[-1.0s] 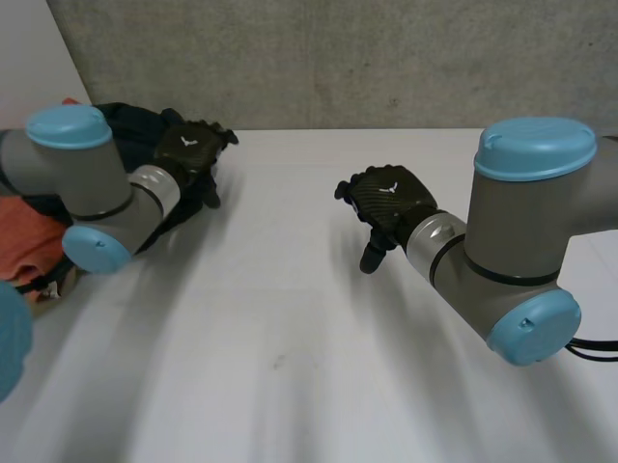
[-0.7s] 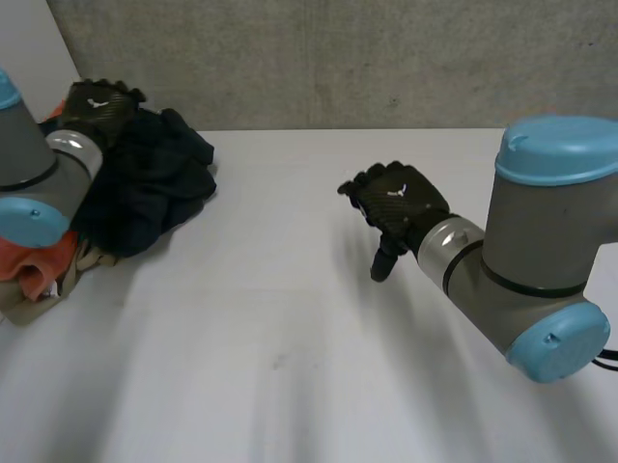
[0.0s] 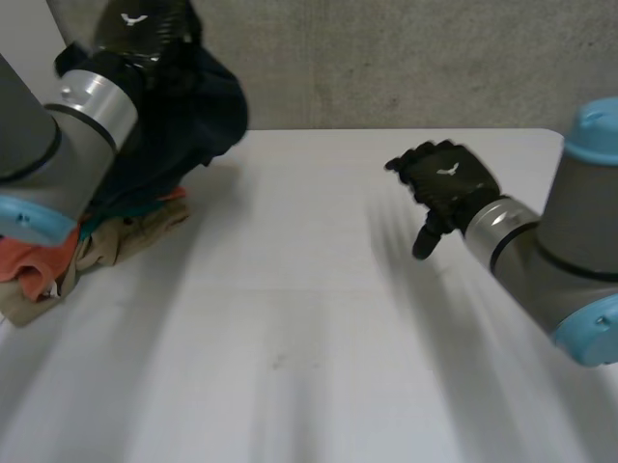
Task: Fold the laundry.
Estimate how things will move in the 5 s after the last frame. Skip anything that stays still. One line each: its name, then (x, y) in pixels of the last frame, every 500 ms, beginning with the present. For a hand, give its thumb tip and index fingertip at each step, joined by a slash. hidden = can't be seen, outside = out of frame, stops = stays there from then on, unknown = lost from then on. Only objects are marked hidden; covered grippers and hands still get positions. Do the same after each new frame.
dark navy shorts: (162, 125) (287, 287) (287, 287) (280, 227) (276, 184) (278, 214) (281, 243) (281, 160) (277, 165) (283, 261) (285, 290)
left gloved robot hand: (177, 80)/(193, 46) (290, 265)/(322, 178) (182, 322)/(218, 260) (274, 213)/(302, 159) (334, 141)/(356, 94) (266, 219)/(287, 176) (197, 298)/(218, 259) outside (130, 50)/(145, 19) (150, 130)/(166, 78) (165, 200)/(183, 139)
right gloved robot hand: (418, 256)/(386, 167) (443, 251)/(414, 165) (379, 343)/(331, 263) (433, 274)/(402, 185) (466, 224)/(447, 132) (411, 251)/(388, 178) (355, 277)/(330, 225) outside (394, 50)/(377, 12) (401, 128)/(377, 60) (411, 201)/(381, 117)

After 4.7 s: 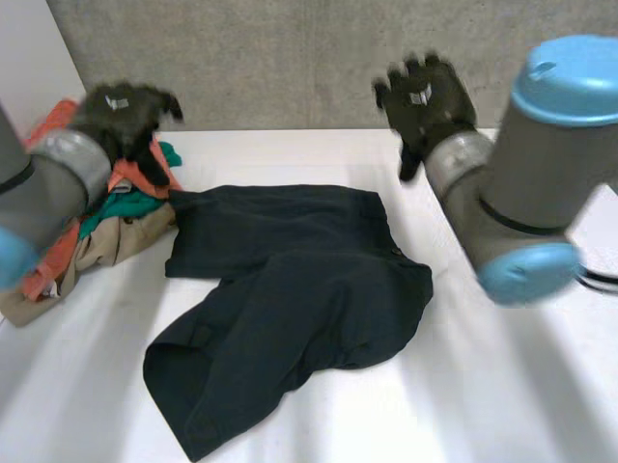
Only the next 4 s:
dark navy shorts: (288, 295) (283, 287) (277, 278) (272, 270) (261, 264) (276, 278) (320, 251) (317, 110) (315, 205)
left gloved robot hand: (163, 183)/(180, 118) (166, 212)/(185, 153) (169, 240)/(191, 188) (172, 268)/(197, 224) (153, 251)/(174, 217) (163, 276)/(183, 246) (205, 345)/(230, 314) outside (222, 233)/(241, 201)
right gloved robot hand: (406, 179)/(378, 92) (415, 215)/(384, 134) (424, 250)/(390, 176) (433, 286)/(396, 218) (398, 311)/(372, 260) (405, 325)/(386, 288) (461, 322)/(440, 294) outside (418, 230)/(400, 194)

